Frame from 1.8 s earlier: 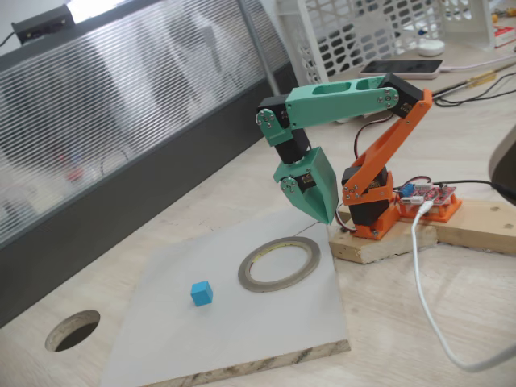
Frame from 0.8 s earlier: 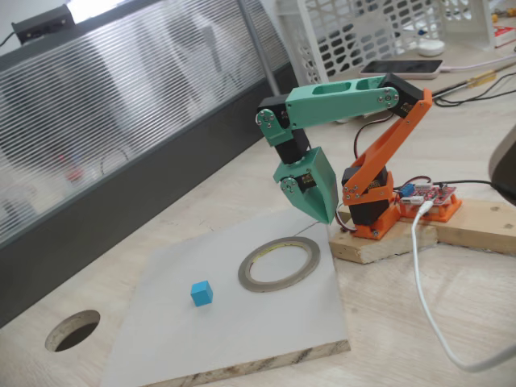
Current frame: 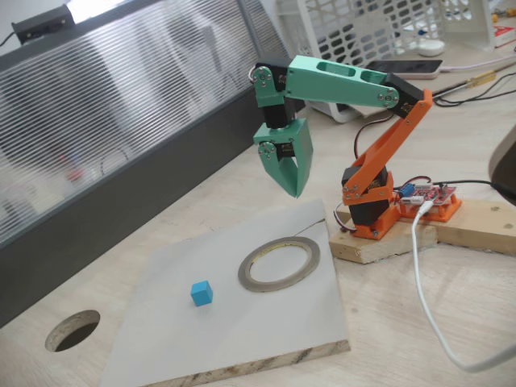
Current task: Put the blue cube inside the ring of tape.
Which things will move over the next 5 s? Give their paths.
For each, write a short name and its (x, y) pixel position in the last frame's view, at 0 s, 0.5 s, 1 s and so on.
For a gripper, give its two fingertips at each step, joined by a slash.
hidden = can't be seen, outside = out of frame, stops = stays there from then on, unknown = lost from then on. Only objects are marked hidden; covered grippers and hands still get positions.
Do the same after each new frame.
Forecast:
green robot gripper: (295, 198)/(298, 197) (294, 201)/(298, 201) (295, 211)/(298, 211) (252, 229)/(255, 228) (224, 242)/(228, 242) (196, 255)/(199, 254) (173, 268)/(176, 268) (174, 281)/(177, 280) (186, 287)/(190, 286) (185, 289)/(204, 284) (180, 290)/(218, 279)

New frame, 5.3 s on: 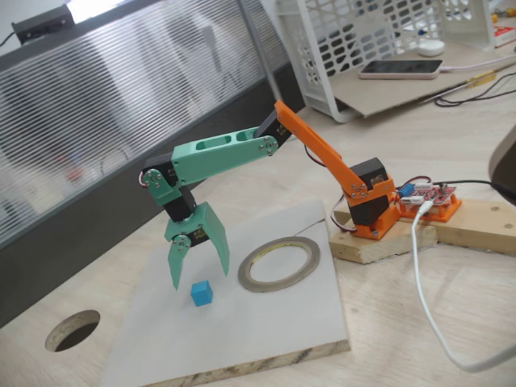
green robot gripper: (177, 290)/(226, 277) (175, 291)/(226, 277) (174, 291)/(227, 277) (178, 294)/(231, 280) (186, 300)/(237, 284) (185, 299)/(236, 283) (184, 299)/(235, 284) (178, 300)/(229, 287) (171, 301)/(223, 291) (195, 301)/(221, 292) (190, 300)/(211, 293)

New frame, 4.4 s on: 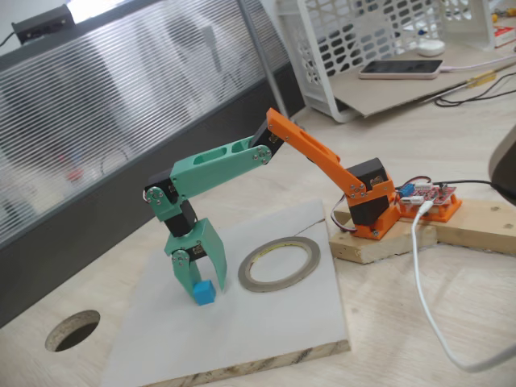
green robot gripper: (196, 301)/(223, 291) (192, 303)/(213, 296) (183, 289)/(203, 283) (182, 288)/(202, 281) (181, 288)/(202, 281) (182, 293)/(204, 286) (182, 293)/(204, 286) (182, 293)/(204, 286) (182, 293)/(204, 286) (181, 292)/(203, 285) (167, 293)/(202, 285)

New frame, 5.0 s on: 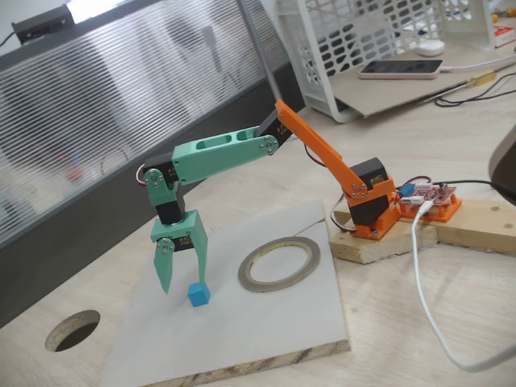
blue cube: (198, 294) (198, 294) (199, 294) (205, 292) (207, 292) (207, 292) (210, 288) (202, 271) (204, 244) (230, 227) (265, 230)
green robot gripper: (167, 293)/(202, 285) (164, 294)/(202, 285) (179, 301)/(219, 290) (193, 308)/(231, 296) (195, 309)/(232, 297) (197, 308)/(229, 298) (202, 304)/(224, 296) (196, 285)/(213, 280) (196, 256)/(214, 254) (222, 239)/(239, 237) (257, 242)/(275, 239)

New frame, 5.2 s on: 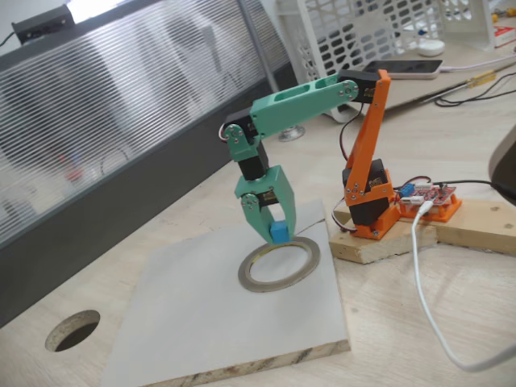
blue cube: (280, 232) (281, 235) (282, 238) (283, 241) (275, 243) (273, 244) (279, 250) (283, 254) (283, 255) (283, 255) (274, 252)
green robot gripper: (272, 244)/(291, 241) (274, 247)/(292, 244) (275, 251)/(293, 248) (276, 254)/(294, 251) (266, 255)/(285, 253) (264, 256)/(283, 254) (272, 263)/(290, 259) (277, 269)/(295, 264) (277, 270)/(295, 264) (277, 270)/(295, 264) (266, 265)/(285, 261)

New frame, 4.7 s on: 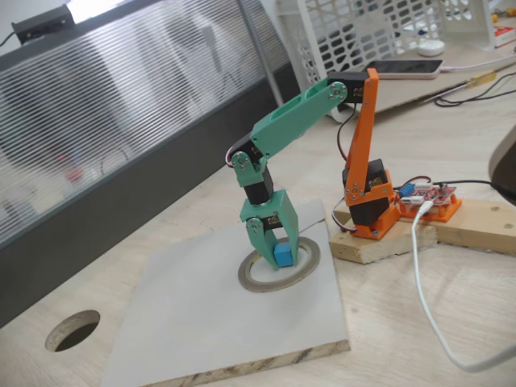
blue cube: (283, 255) (268, 250) (266, 253) stops
green robot gripper: (277, 270)/(295, 264) (260, 262)/(278, 259) (237, 261)/(276, 259) (226, 259)/(274, 258) (205, 245)/(253, 249) (173, 221)/(222, 233) (199, 220)/(245, 225) (239, 225)/(245, 225) (261, 226)/(266, 226) (282, 227)/(286, 226) (302, 230)/(305, 229)

